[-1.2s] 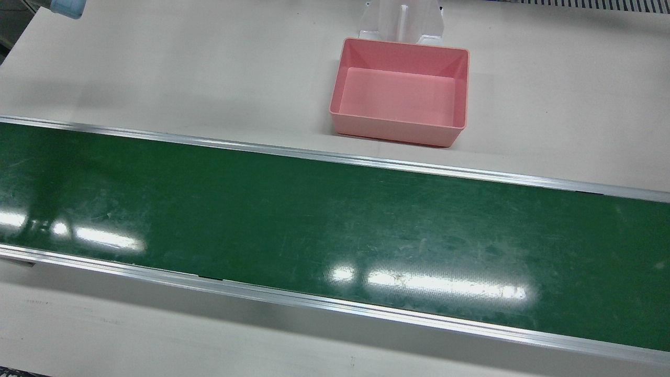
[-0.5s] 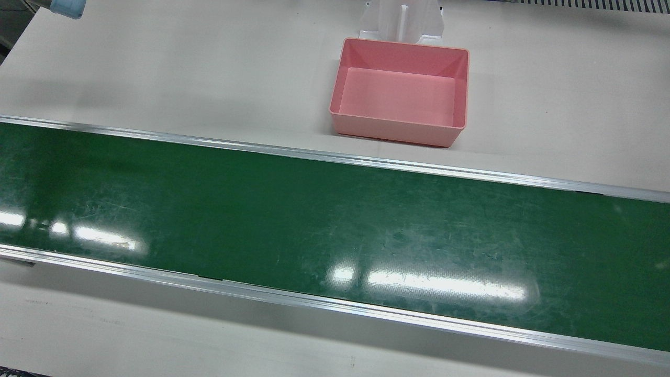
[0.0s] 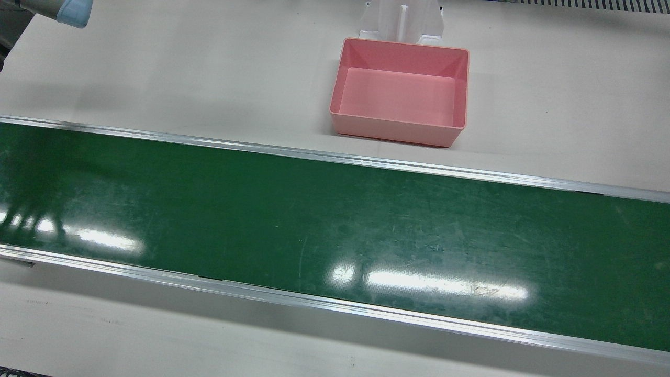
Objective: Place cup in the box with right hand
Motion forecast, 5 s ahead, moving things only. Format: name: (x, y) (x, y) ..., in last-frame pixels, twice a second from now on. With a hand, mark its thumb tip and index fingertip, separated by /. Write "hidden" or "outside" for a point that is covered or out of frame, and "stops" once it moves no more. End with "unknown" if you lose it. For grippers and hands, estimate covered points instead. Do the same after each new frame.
light blue plastic cup: hidden hidden (642, 261) (572, 249) (501, 237) (427, 227) (355, 217) (285, 208) (214, 199) (155, 190) (100, 182)
five-fingered robot hand: outside outside outside outside outside outside outside outside (79, 142)/(29, 222) (87, 145)/(42, 219) (100, 150)/(62, 215)

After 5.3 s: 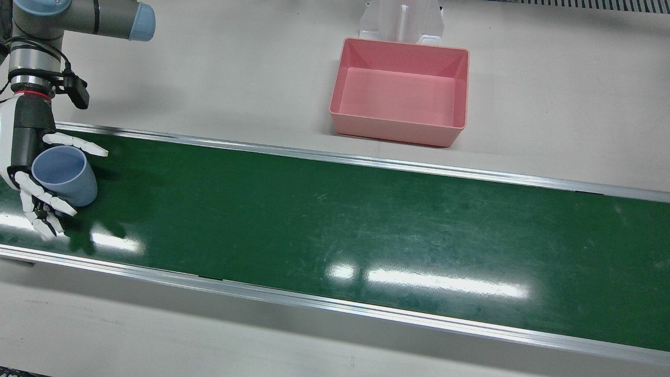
light blue plastic cup: (65, 176) (48, 147) (52, 118) (175, 86) (299, 54) (359, 37) (362, 60) (359, 96) (358, 103) stops
five-fingered robot hand: (108, 153)/(75, 213) (89, 135)/(67, 184) (89, 114)/(78, 154) (195, 74)/(205, 115) (302, 35)/(332, 76) (357, 14)/(394, 64) (368, 8)/(400, 66) (375, 2)/(401, 65) (265, 17)/(272, 74) (130, 36)/(114, 86) (32, 50)/(0, 94)

